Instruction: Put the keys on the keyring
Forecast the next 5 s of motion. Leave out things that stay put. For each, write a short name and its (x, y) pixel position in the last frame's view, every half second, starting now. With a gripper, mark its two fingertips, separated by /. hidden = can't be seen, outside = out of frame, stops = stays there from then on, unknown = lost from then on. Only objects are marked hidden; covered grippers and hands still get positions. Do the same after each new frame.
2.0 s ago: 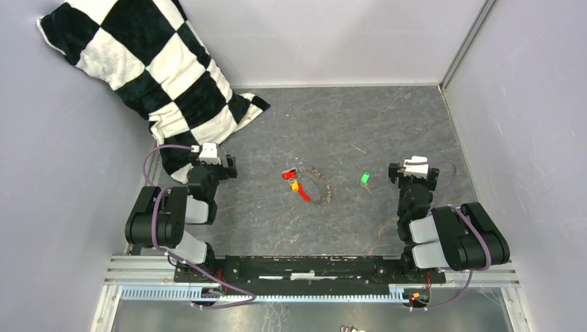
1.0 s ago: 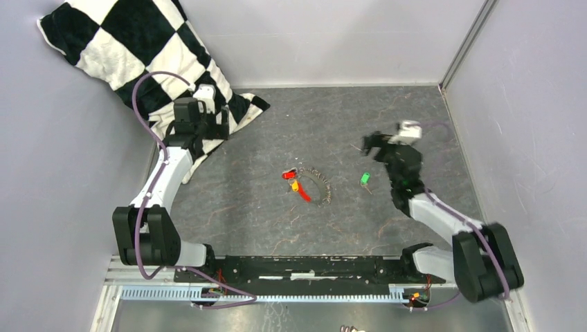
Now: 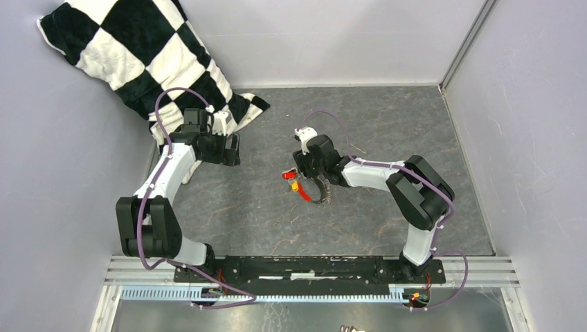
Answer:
large metal keyring with red and yellow tags: (309, 185) (309, 185) (309, 185) (309, 185) (309, 187) (309, 188) (309, 189) (294, 187) (263, 184) (265, 186) (264, 198)
robot's left gripper: (217, 159)/(238, 162) (216, 158)/(237, 163) (217, 160)/(234, 165) (217, 162)/(234, 166) (217, 162)/(233, 166) (217, 162)/(234, 167) (217, 163)/(233, 167) (217, 162)/(232, 166) (230, 146)/(242, 161) (237, 172)/(243, 192) (247, 173)/(249, 192)
robot's right gripper: (300, 170)/(311, 163) (301, 170)/(308, 166) (295, 167)/(306, 158) (309, 169)/(314, 158) (306, 176)/(309, 169) (305, 176)/(308, 166) (304, 175)/(305, 171) (300, 170)/(300, 170) (271, 174)/(271, 174) (269, 172)/(269, 172) (264, 181)/(264, 181)

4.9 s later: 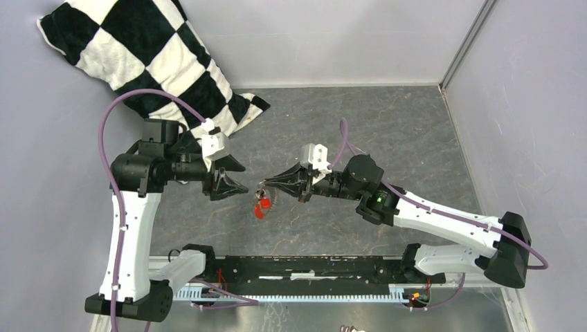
large metal keyring with red and yellow tags: (264, 197) (260, 204) (258, 206) (256, 205) (252, 202) (250, 203) (251, 202) (251, 201) (260, 202) (264, 198) (260, 208)
robot's left gripper: (246, 171)/(248, 190) (251, 182)/(251, 195) (251, 189)/(251, 193) (249, 188)/(249, 195) (249, 189)/(249, 189) (249, 191)/(249, 191) (248, 191)/(248, 191) (249, 184)/(249, 184) (247, 191)/(248, 195) (244, 187)/(246, 204) (248, 190)/(248, 198)
robot's right gripper: (265, 180)/(265, 180) (256, 185)/(256, 185) (254, 186)/(254, 186) (254, 187)/(254, 187) (254, 186)/(254, 186) (255, 186)/(255, 186) (260, 185)/(260, 185) (259, 182)/(259, 182) (261, 182)/(261, 182) (258, 182)/(258, 182) (253, 195)/(253, 195)

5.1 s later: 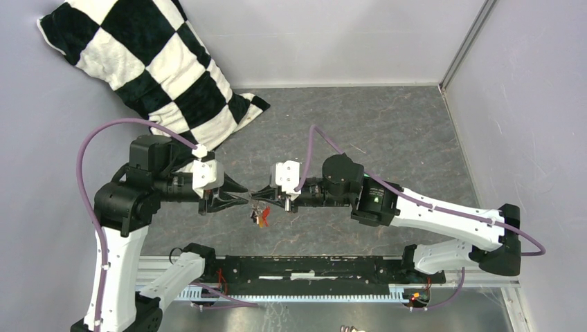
large metal keyring with red and yellow tags: (259, 211) (254, 211) (252, 212) (255, 210) (258, 208) (257, 212) (254, 214) (255, 212) (259, 211) (261, 204) (262, 197)
robot's right gripper: (252, 196)/(252, 196) (247, 196)/(247, 196) (247, 200)/(247, 192) (274, 195)/(276, 178) (268, 191)/(270, 181) (261, 199)/(262, 188) (258, 204)/(257, 193) (257, 201)/(257, 192) (257, 196)/(257, 191) (257, 187)/(257, 187) (254, 182)/(254, 182)

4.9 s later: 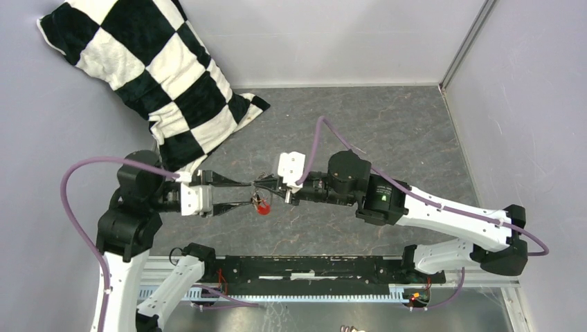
large metal keyring with red and yellow tags: (262, 196) (260, 204) (260, 207) (260, 208) (260, 212) (256, 213) (256, 214) (268, 205) (268, 205) (263, 208) (261, 212)
robot's left gripper: (251, 185)/(252, 200) (251, 187)/(251, 200) (250, 187)/(250, 197) (249, 190)/(249, 201) (251, 189)/(250, 201) (252, 195)/(252, 199) (253, 201)/(253, 201) (262, 193)/(262, 193) stops
robot's right gripper: (254, 182)/(254, 182) (259, 189)/(259, 189) (258, 194)/(258, 194) (257, 195)/(257, 195) (253, 198)/(253, 198) (250, 197)/(250, 197) (256, 199)/(257, 187) (286, 189)/(290, 179) (278, 193)/(281, 182) (267, 202)/(268, 191) (261, 198)/(262, 193)

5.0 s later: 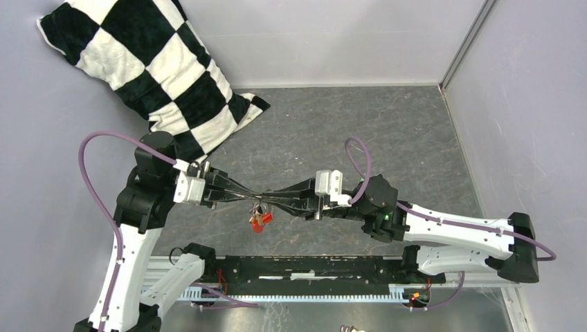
large metal keyring with red and yellow tags: (260, 212) (269, 207) (269, 203) (266, 205) (264, 207) (265, 212) (268, 200) (268, 206) (267, 212) stops
robot's left gripper: (261, 197)/(261, 197) (261, 183)/(260, 197) (259, 192)/(258, 199) (257, 196)/(257, 199) (257, 197)/(257, 197) (262, 197)/(262, 197) (263, 189)/(263, 189) (266, 192)/(266, 192) (265, 202)/(265, 202) stops
robot's right gripper: (261, 197)/(262, 194) (264, 191)/(264, 191) (264, 191)/(264, 191) (261, 192)/(261, 192) (259, 194)/(259, 193) (290, 183)/(295, 170) (296, 173)/(303, 162) (329, 151)/(347, 142) (350, 180)/(366, 175) (352, 184)/(364, 180) (354, 180)/(360, 179)

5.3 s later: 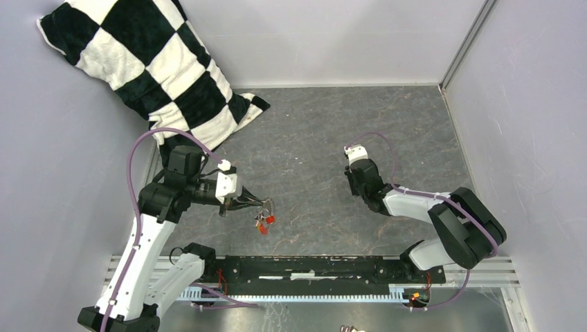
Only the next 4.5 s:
robot's right gripper: (353, 181)/(358, 179) (353, 182)/(363, 178) (355, 182)/(360, 180) (360, 181)/(360, 181) (328, 190)/(328, 190) (319, 202)/(319, 202) (319, 199)/(324, 192) (319, 207)/(322, 196) stops

